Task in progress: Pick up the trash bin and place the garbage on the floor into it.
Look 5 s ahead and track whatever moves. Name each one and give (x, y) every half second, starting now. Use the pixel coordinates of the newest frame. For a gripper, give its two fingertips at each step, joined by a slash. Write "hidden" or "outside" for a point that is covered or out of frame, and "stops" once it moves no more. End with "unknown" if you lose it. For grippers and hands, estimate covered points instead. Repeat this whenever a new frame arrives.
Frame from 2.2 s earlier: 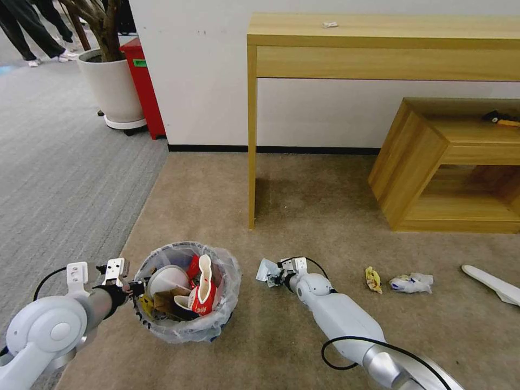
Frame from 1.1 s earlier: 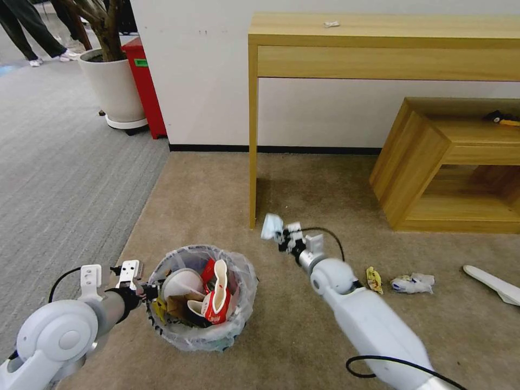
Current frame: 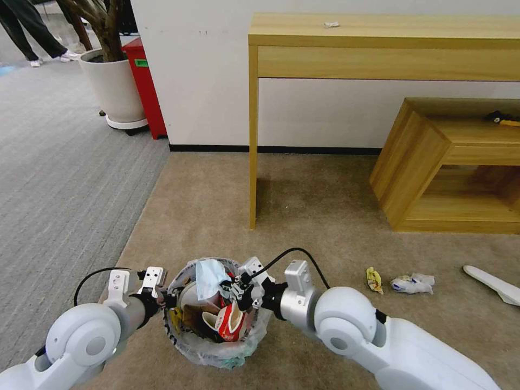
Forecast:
light blue face mask: (212, 279) (213, 291) (210, 293) (208, 289) (208, 285) (212, 283) (217, 286) stops
crumpled white plastic wrapper: (412, 284) (412, 284) (412, 284) (412, 284) (412, 284) (412, 284) (399, 284) (363, 284) (335, 284) stops
yellow snack wrapper: (374, 280) (374, 280) (374, 280) (374, 280) (374, 280) hidden (361, 281) (326, 280) (298, 280) stops
white slipper: (500, 288) (500, 288) (500, 288) (500, 288) (500, 288) (500, 288) (492, 292) (458, 292) (428, 291) stops
plastic bottle with green label: hidden hidden hidden hidden hidden hidden hidden (510, 288) (482, 288) stops
robot's right gripper: (217, 281)/(217, 281) (217, 292)/(217, 292) (221, 284)/(210, 293) (233, 268)/(206, 287) (308, 216)/(275, 230) (376, 237)/(338, 241) (397, 246)/(356, 247) (395, 252)/(356, 251) (394, 258)/(357, 257) (377, 288)/(349, 275) (367, 292)/(342, 277)

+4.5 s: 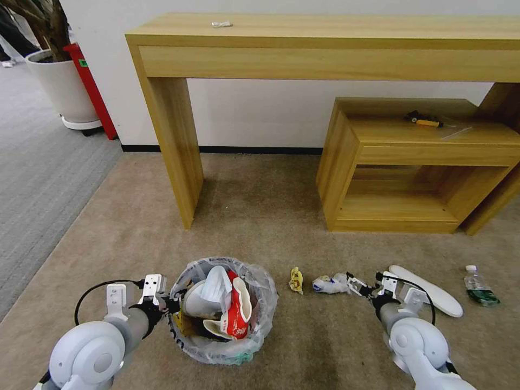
trash bin with plastic liner: (223, 310) (224, 313) (222, 314) (221, 314) (222, 312) (224, 312) (223, 313) (220, 307) (217, 302) (218, 300) (216, 298)
light blue face mask: (217, 287) (218, 289) (216, 290) (215, 290) (216, 289) (219, 288) (218, 290) (215, 285) (213, 280) stops
crumpled white plastic wrapper: (333, 284) (333, 284) (333, 284) (333, 283) (336, 274) (326, 229) (249, 224) (235, 262) (223, 293) (218, 295) (214, 296)
robot's left gripper: (185, 292)/(185, 292) (186, 295)/(186, 295) (185, 295)/(185, 295) (184, 296)/(184, 296) (185, 294)/(185, 294) (187, 293)/(187, 293) (186, 293)/(186, 293) (185, 284)/(185, 284) (185, 280)/(185, 280) stops
robot's right gripper: (377, 288)/(349, 275) (367, 292)/(342, 277) (351, 293)/(327, 279) (345, 292)/(329, 283) (342, 283)/(339, 282) (332, 237)/(332, 237) (261, 229)/(261, 229) (235, 279)/(235, 279) (232, 296)/(232, 296) (234, 294)/(226, 297) (244, 269)/(217, 278)

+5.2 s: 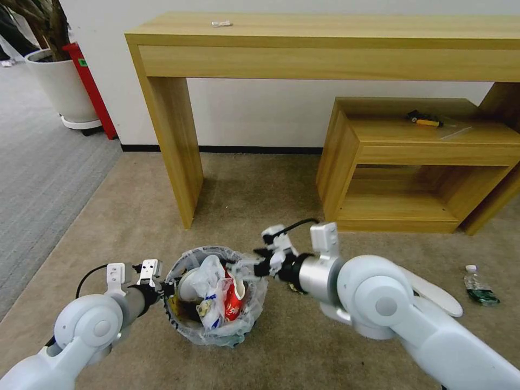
yellow snack wrapper: (297, 280) (297, 280) (297, 280) (297, 280) (297, 280) (292, 275) (272, 248) (251, 221) (217, 241) (213, 266) (215, 268)
robot's left gripper: (180, 280)/(180, 280) (177, 283)/(177, 283) (178, 285)/(178, 285) (178, 286)/(178, 286) (177, 286)/(177, 286) (177, 284)/(177, 284) (178, 283)/(178, 283) (181, 281)/(181, 281) (189, 272)/(189, 272) stops
robot's right gripper: (255, 252)/(222, 263) (302, 235)/(271, 238) (332, 270)/(306, 269) (308, 275)/(284, 276) (304, 278)/(283, 278) (299, 278)/(290, 277) (294, 267)/(293, 267) (269, 203)/(269, 203) (213, 247)/(213, 247) (209, 273)/(209, 273) (219, 267)/(206, 274)

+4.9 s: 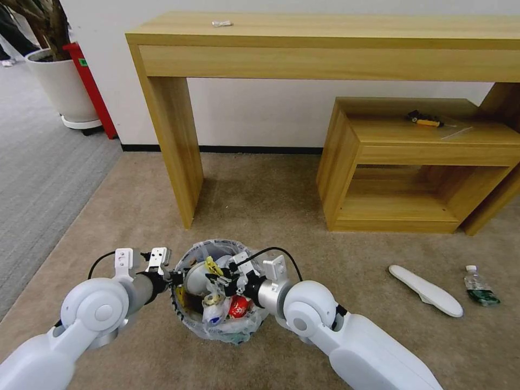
trash bin with plastic liner: (221, 292) (222, 291) (219, 294) (214, 296) (221, 301) (227, 306) (232, 310) stops
light blue face mask: (217, 271) (218, 271) (214, 274) (210, 275) (217, 279) (223, 282) (229, 285) stops
crumpled white plastic wrapper: (215, 297) (215, 296) (211, 299) (208, 301) (213, 307) (218, 312) (223, 317) (222, 321) (223, 319) stops
yellow snack wrapper: (214, 268) (218, 266) (216, 271) (212, 272) (218, 276) (225, 280) (231, 284) stops
white slipper: (427, 291) (427, 291) (427, 291) (427, 291) (389, 291) (351, 291) (313, 292) stops
plastic bottle with green label: (480, 288) (480, 288) (480, 288) (480, 288) (443, 288) (405, 288) (366, 288) stops
robot's left gripper: (190, 271)/(190, 271) (188, 274)/(188, 274) (183, 277)/(183, 277) (178, 280)/(178, 280) (184, 281)/(184, 281) (190, 286)/(190, 286) (194, 289)/(194, 289) stops
robot's right gripper: (217, 269)/(207, 275) (224, 251)/(198, 267) (262, 220)/(232, 234) (351, 230)/(318, 235) (380, 240)/(345, 243) (383, 245)/(348, 248) (375, 265)/(343, 269) (338, 294)/(314, 306) (327, 288)/(306, 301) (320, 289)/(300, 303) (321, 287)/(310, 294)

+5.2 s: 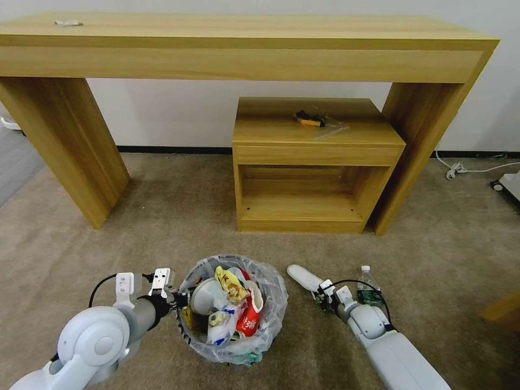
trash bin with plastic liner: (232, 310) (233, 308) (229, 295) (225, 279) (235, 277) (233, 280) (229, 282) (230, 280) (231, 284) (228, 285) (227, 292)
light blue face mask: (229, 286) (230, 284) (226, 273) (222, 261) (232, 260) (228, 264) (223, 267) (223, 265) (224, 268) (220, 270) (219, 277)
crumpled white plastic wrapper: (223, 316) (224, 314) (221, 301) (218, 286) (229, 285) (230, 284) (229, 282) (227, 280) (227, 284) (225, 286) (223, 295)
yellow snack wrapper: (231, 284) (231, 282) (228, 271) (226, 257) (237, 259) (238, 264) (237, 269) hidden hidden hidden hidden
white slipper: (317, 288) (322, 277) (308, 239) (274, 201) (220, 220) (218, 237) (222, 248) (222, 240) (222, 243) (218, 245) (216, 252)
robot's left gripper: (195, 290)/(195, 290) (195, 289)/(195, 289) (191, 280)/(192, 280) (193, 260)/(194, 260) (206, 261)/(206, 261) (204, 261)/(204, 261) (199, 260)/(200, 260) (197, 262)/(197, 262) (198, 264)/(198, 264) (193, 266)/(193, 266) (191, 272)/(192, 272)
robot's right gripper: (320, 289)/(313, 293) (325, 277)/(324, 278) (329, 246)/(328, 246) (275, 191)/(274, 191) (220, 215)/(219, 215) (228, 241)/(227, 241) (236, 249)/(230, 252) (257, 235)/(235, 245) (264, 229)/(234, 243) (296, 218)/(265, 228) (345, 230)/(313, 234)

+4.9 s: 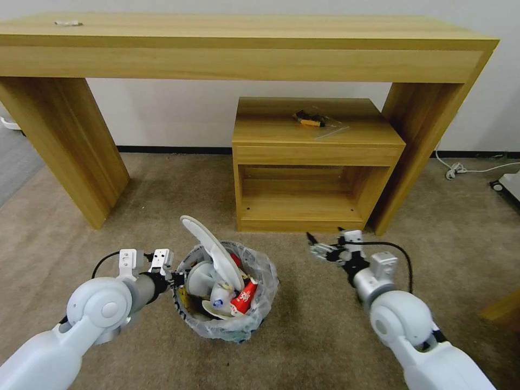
trash bin with plastic liner: (226, 292) (230, 295) (234, 298) (236, 301) (235, 300) (235, 299) (235, 298) (236, 297) (237, 294) (238, 290) (241, 288)
light blue face mask: (218, 276) (222, 279) (226, 282) (227, 284) (227, 283) (227, 282) (227, 282) (228, 281) (229, 278) (230, 274) (233, 271)
crumpled white plastic wrapper: (223, 295) (226, 297) (230, 301) (232, 304) (231, 303) (231, 301) (231, 301) (232, 301) (233, 298) (234, 293) (236, 290)
white slipper: (215, 252) (219, 254) (223, 258) (224, 260) (224, 259) (224, 258) (224, 258) (225, 256) (226, 253) (226, 250) (228, 248)
plastic bottle with green label: (369, 288) (362, 288) (328, 287) (324, 288) (324, 288) (323, 289) (321, 290) (323, 272) (328, 224) (283, 225) (249, 241)
robot's left gripper: (191, 272)/(191, 272) (194, 275)/(194, 275) (198, 277)/(198, 277) (199, 280)/(199, 280) (198, 278)/(198, 278) (199, 277)/(199, 277) (199, 277)/(199, 277) (200, 277)/(201, 277) (201, 273)/(201, 273) (203, 270)/(204, 270) (206, 267)/(206, 267)
robot's right gripper: (337, 228)/(305, 233) (363, 239)/(331, 242) (372, 259)/(341, 259) (353, 279)/(328, 280) (331, 279)/(309, 280) (327, 280)/(311, 280) (322, 283)/(315, 284) (327, 272)/(321, 272) (330, 214)/(324, 215) (272, 206)/(265, 211) (236, 236)/(230, 243)

